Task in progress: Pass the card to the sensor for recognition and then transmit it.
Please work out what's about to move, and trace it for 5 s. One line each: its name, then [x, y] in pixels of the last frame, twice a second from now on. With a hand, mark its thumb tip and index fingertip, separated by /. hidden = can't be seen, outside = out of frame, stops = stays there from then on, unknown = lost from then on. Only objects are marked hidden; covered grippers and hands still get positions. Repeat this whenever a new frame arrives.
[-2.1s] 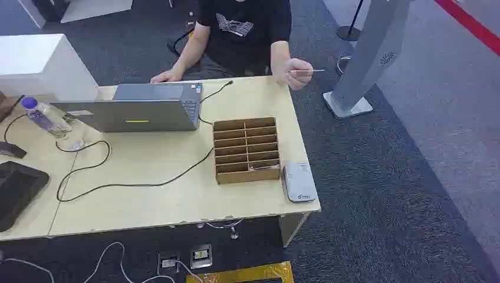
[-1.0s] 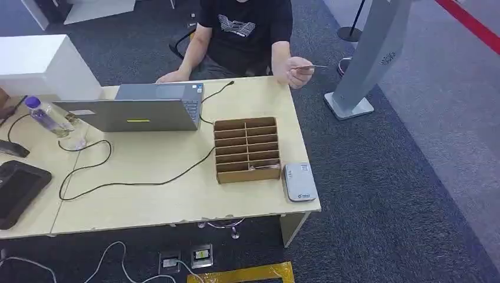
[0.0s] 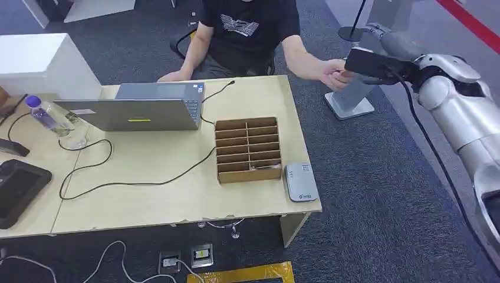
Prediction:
printed ID card: hidden [354, 61] [356, 75] [358, 98] [334, 137] [322, 155] [318, 167] [322, 179] [324, 185] [321, 181] [318, 177]
robot hand: [359, 66]/[358, 30] [360, 65]/[362, 49] [360, 78]/[362, 70] [359, 101]/[359, 92] [334, 140]/[335, 131] [323, 158]/[323, 149] [320, 170]/[320, 162] [323, 182]/[323, 173] [325, 188]/[325, 180] [322, 184]/[322, 176] [319, 180]/[319, 172]
human hand on the left: [172, 81]/[158, 81] [172, 81]/[158, 81] outside outside outside outside outside outside [168, 67]/[159, 66] [171, 71]/[165, 72] [174, 75]/[170, 78]
human hand on the right: [349, 63]/[352, 71] [346, 63]/[344, 69] [304, 68]/[302, 74] [235, 76]/[238, 84] [224, 81]/[227, 88] [223, 82]/[226, 90] [222, 83]/[225, 91] [222, 84]/[225, 91] [224, 84]/[227, 92] [226, 84]/[229, 92] [229, 84]/[232, 92]

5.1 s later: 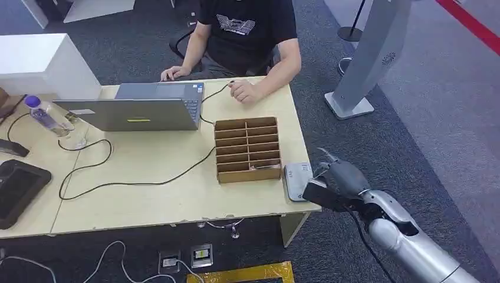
printed ID card: [318, 177] [299, 180] [297, 180] [309, 182] [314, 175] [305, 121] [286, 82] [259, 68] [257, 74] [255, 80] [246, 99]
robot hand: [319, 179]/[319, 171] [299, 185]/[297, 179] [296, 185]/[293, 180] [311, 185]/[309, 178] [317, 178]/[316, 171] [309, 124]/[306, 116] [291, 83]/[286, 76] [265, 72]/[262, 63] [269, 86]/[266, 69] [273, 100]/[270, 74] [306, 108]/[308, 81]
human hand on the right: [230, 84]/[232, 92] [228, 85]/[231, 94] [228, 85]/[231, 94] [228, 85]/[231, 94] [229, 85]/[231, 94] [236, 80]/[236, 88] [240, 68]/[243, 77] [242, 54]/[252, 63] [250, 65]/[254, 72] [259, 76]/[255, 81] [249, 95]/[249, 101]

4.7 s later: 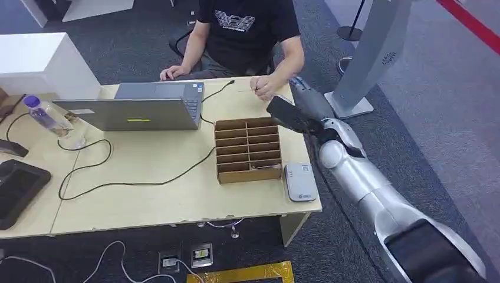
printed ID card: [247, 91] [245, 104] stops
robot hand: [286, 104]/[287, 80] [320, 110]/[322, 82] [321, 153]/[328, 113] [298, 173]/[309, 125] [273, 167]/[280, 121] [266, 177]/[277, 132] [263, 178]/[270, 133] [260, 178]/[263, 133] [259, 180]/[261, 137] [255, 179]/[255, 136] [253, 181]/[253, 139]
human hand on the right: [255, 85]/[253, 91] [245, 101]/[247, 108] [244, 101]/[245, 108] [243, 100]/[245, 108] [243, 100]/[245, 108] [243, 100]/[245, 108] [243, 100]/[245, 108] [242, 100]/[244, 107] [238, 96]/[238, 106] stops

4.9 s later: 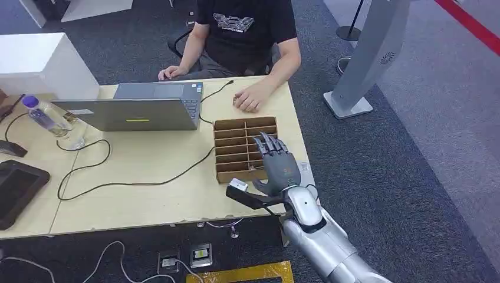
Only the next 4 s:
thin pass card: [264, 167] [264, 167] [264, 167] [264, 167] hidden hidden [292, 31] hidden hidden
robot hand: [253, 180]/[253, 138] [253, 184]/[252, 145] [255, 182]/[252, 153] [257, 180]/[252, 162] [260, 177]/[255, 169] [272, 127]/[265, 120] [286, 64]/[278, 56] [290, 39]/[281, 30] [286, 38]/[278, 30]
human hand on the right: [234, 98]/[236, 106] [235, 96]/[237, 106] [235, 97]/[236, 106] [234, 98]/[236, 106] [234, 98]/[236, 106] [236, 89]/[239, 98] [238, 78]/[242, 88] [253, 58]/[259, 62] [275, 31]/[285, 27]

